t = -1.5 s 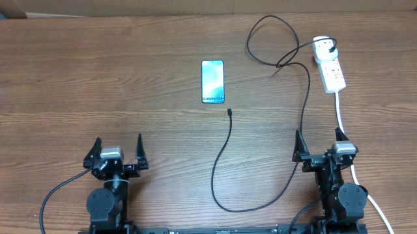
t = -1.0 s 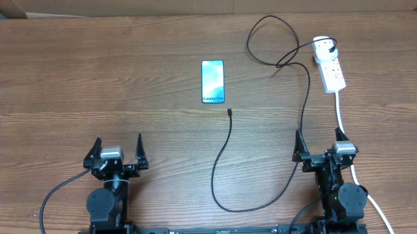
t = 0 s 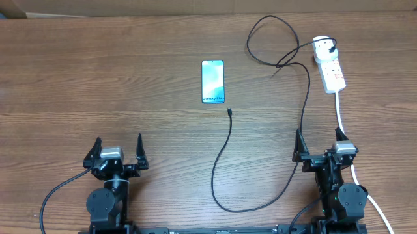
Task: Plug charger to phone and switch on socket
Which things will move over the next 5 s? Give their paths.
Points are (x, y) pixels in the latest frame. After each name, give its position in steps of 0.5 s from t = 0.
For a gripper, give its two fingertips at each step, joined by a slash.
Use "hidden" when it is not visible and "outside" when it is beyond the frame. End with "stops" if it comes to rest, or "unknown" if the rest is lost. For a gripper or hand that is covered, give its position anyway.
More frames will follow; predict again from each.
robot's left gripper: (101, 139)/(137, 136) (101, 139)/(137, 136) (101, 139)/(137, 136) (101, 139)/(137, 136) (122, 132)/(155, 137) (123, 130)/(146, 153) (114, 130)/(132, 152) (104, 137)/(139, 140) (138, 121)/(166, 111) (148, 138)/(187, 121) (180, 113)/(216, 98)

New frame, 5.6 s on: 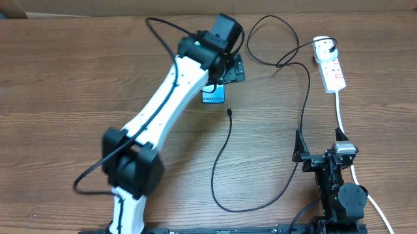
robot's left gripper: (203, 80)/(235, 73) (203, 79)/(231, 75) (201, 78)/(229, 76) (199, 73)/(227, 71) (199, 74)/(227, 73) (201, 76)/(228, 75) (200, 77)/(227, 76) stops

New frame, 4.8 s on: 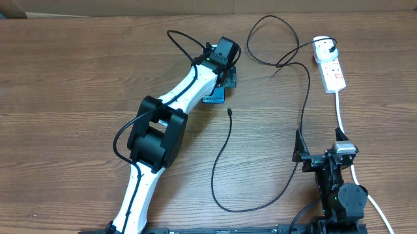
robot's left gripper: (200, 79)/(226, 78) (201, 79)/(226, 78) (201, 79)/(226, 78) (203, 80)/(224, 79) (203, 80)/(224, 79) (203, 80)/(224, 79) (203, 80)/(224, 79) (203, 80)/(224, 79) (204, 80)/(223, 79) (204, 82)/(223, 82) (203, 87)/(222, 86)

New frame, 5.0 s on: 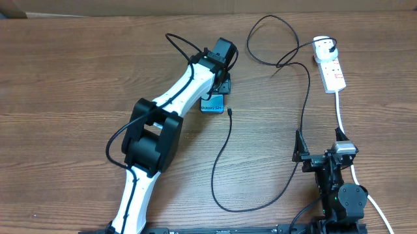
blue-screen Galaxy phone: (212, 90) (219, 87) (233, 85) (236, 85) (236, 81) (222, 72) (204, 63) (202, 62) (200, 61) (198, 60) (195, 59)
robot's left gripper: (203, 87)/(222, 86) (208, 85)/(229, 83) (224, 85)/(241, 77) (229, 87)/(243, 74) (234, 89)/(245, 71) (214, 76)/(222, 55) (196, 68)/(201, 47) (197, 67)/(200, 45) (196, 68)/(199, 45) (193, 66)/(195, 43) (192, 66)/(194, 43)
robot's right gripper: (300, 131)/(336, 129) (300, 131)/(336, 129) (300, 131)/(336, 129) (300, 131)/(336, 129) (300, 131)/(336, 129) (300, 131)/(336, 129) (300, 131)/(336, 129) (300, 131)/(336, 129) (300, 131)/(336, 129) (289, 134)/(322, 126) (273, 166)/(292, 135)

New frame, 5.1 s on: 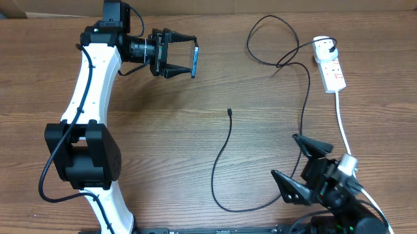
robot's right gripper: (276, 167)/(297, 134) (287, 136)/(320, 113) (274, 119)/(300, 117) (259, 113)/(282, 124) (241, 115)/(263, 120) (238, 111)/(256, 116) (234, 106)/(250, 110) (231, 105)/(246, 108) (231, 105)/(247, 109) (230, 111)/(245, 114) (226, 111)/(237, 114)

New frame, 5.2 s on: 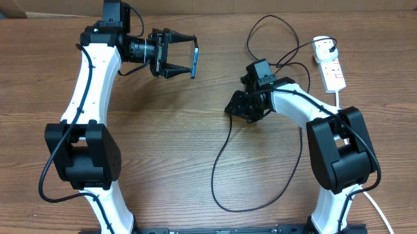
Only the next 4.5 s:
blue-screen Galaxy phone: (195, 58) (195, 58) (195, 58) (194, 58) (194, 58) (194, 58) (194, 58) (193, 59) (192, 60) (188, 69)
black charger cable plug: (229, 112) (229, 112) (229, 112) (228, 112) (228, 112) (228, 112) (227, 112) (229, 115) (233, 122) (231, 129)
robot's left gripper: (192, 65)/(194, 43) (192, 66)/(194, 43) (192, 66)/(194, 43) (192, 66)/(194, 43) (192, 66)/(194, 43) (192, 66)/(194, 43) (191, 66)/(194, 43) (191, 66)/(194, 44) (188, 67)/(192, 46) (180, 76)/(187, 56)
robot's right gripper: (228, 113)/(237, 115) (228, 115)/(234, 117) (226, 117)/(230, 119) (227, 118)/(230, 119) (227, 117)/(230, 118) (228, 116)/(229, 117) (229, 117)/(229, 117) (228, 119)/(228, 119) (233, 127)/(233, 127) (233, 136)/(233, 136)

